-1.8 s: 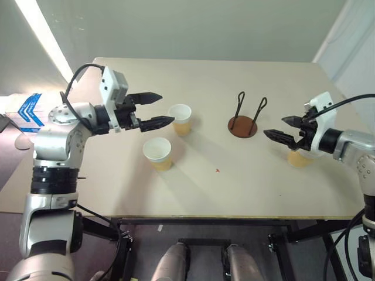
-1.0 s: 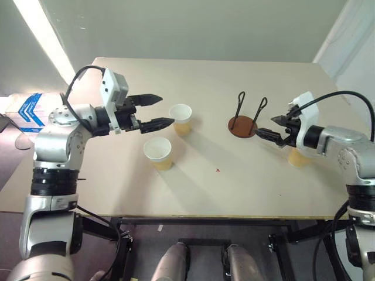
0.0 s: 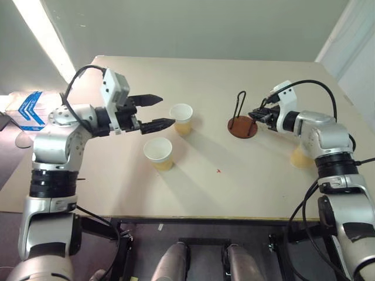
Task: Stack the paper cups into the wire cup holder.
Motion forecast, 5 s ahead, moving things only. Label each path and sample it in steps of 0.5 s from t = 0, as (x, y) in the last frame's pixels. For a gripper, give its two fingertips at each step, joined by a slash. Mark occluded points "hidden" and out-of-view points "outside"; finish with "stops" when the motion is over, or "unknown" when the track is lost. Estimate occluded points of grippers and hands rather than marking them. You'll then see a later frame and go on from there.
wire cup holder with wooden base: (246, 118) (236, 125) (230, 139) (224, 153) (222, 160) (223, 162) stops
yellow and white paper cup: (159, 155) (159, 155) (159, 155) (159, 155) (159, 155) (159, 155) (159, 155) (159, 155) (159, 154) (172, 143) (192, 121)
left gripper: (163, 100)/(176, 121) (166, 105)/(175, 127) (170, 112)/(178, 136) (175, 119)/(180, 145) (175, 125)/(178, 153) (170, 132)/(170, 162) (160, 143)/(156, 173) (161, 150)/(156, 177) (165, 161)/(165, 170) (175, 152)/(178, 157) (191, 130)/(196, 139)
right gripper: (252, 111)/(248, 114) (243, 116)/(241, 119) (237, 130)/(236, 133) (231, 145)/(230, 148) (237, 150)/(234, 155) (258, 144)/(250, 157) (262, 136)/(253, 152) (260, 131)/(251, 148) (258, 127)/(249, 145) (256, 127)/(249, 149) (258, 141)/(254, 166)

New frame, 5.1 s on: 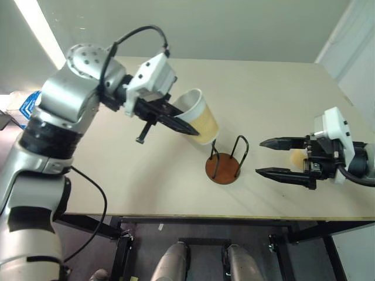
yellow and white paper cup: (196, 117) (228, 125) (229, 136) (230, 146) (231, 155) stops
yellow and white paper cup: (308, 152) (310, 153) (313, 153) (315, 154) (316, 155) (314, 153) (312, 152) (298, 114) (251, 116) (239, 129) (237, 138)
left gripper: (195, 126)/(200, 135) (225, 129)/(229, 140) (232, 121)/(230, 139) (239, 112)/(230, 138) (240, 81)/(233, 117) (218, 89)/(218, 120) (195, 97)/(203, 123) (181, 114)/(185, 139) (182, 118)/(183, 143) (187, 110)/(187, 138) (187, 109)/(187, 138)
right gripper: (259, 145)/(255, 170) (264, 145)/(256, 170) (281, 138)/(269, 162) (298, 132)/(283, 153) (316, 135)/(299, 153) (312, 143)/(301, 156) (308, 152)/(303, 159) (300, 118)/(291, 127) (255, 122)/(248, 133) (243, 135)/(238, 145) (240, 143)/(236, 152)

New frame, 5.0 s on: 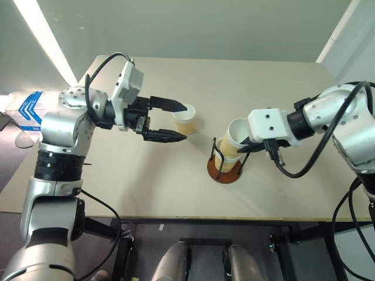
yellow and white paper cup: (237, 138) (231, 149) (229, 152) (230, 152) stops
yellow and white paper cup: (185, 119) (185, 119) (185, 119) (185, 119) hidden (183, 124) (201, 116) (225, 120) (232, 132) (235, 148) (234, 150)
left gripper: (187, 109)/(187, 138) (188, 104)/(191, 132) (189, 109)/(190, 133) (188, 116)/(186, 132) (187, 125)/(184, 133) (185, 132)/(186, 137) (200, 123)/(203, 131) (221, 124)/(223, 136) (227, 136)/(228, 146) (256, 114)/(242, 142) (195, 88)/(207, 107)
right gripper: (240, 143)/(236, 152) (241, 112)/(236, 137) (248, 102)/(238, 132) (250, 106)/(240, 136) (251, 108)/(242, 139) (263, 106)/(254, 136) (270, 119)/(260, 149) (275, 135)/(264, 167) (279, 139)/(266, 172) (282, 135)/(269, 166) (297, 123)/(277, 139)

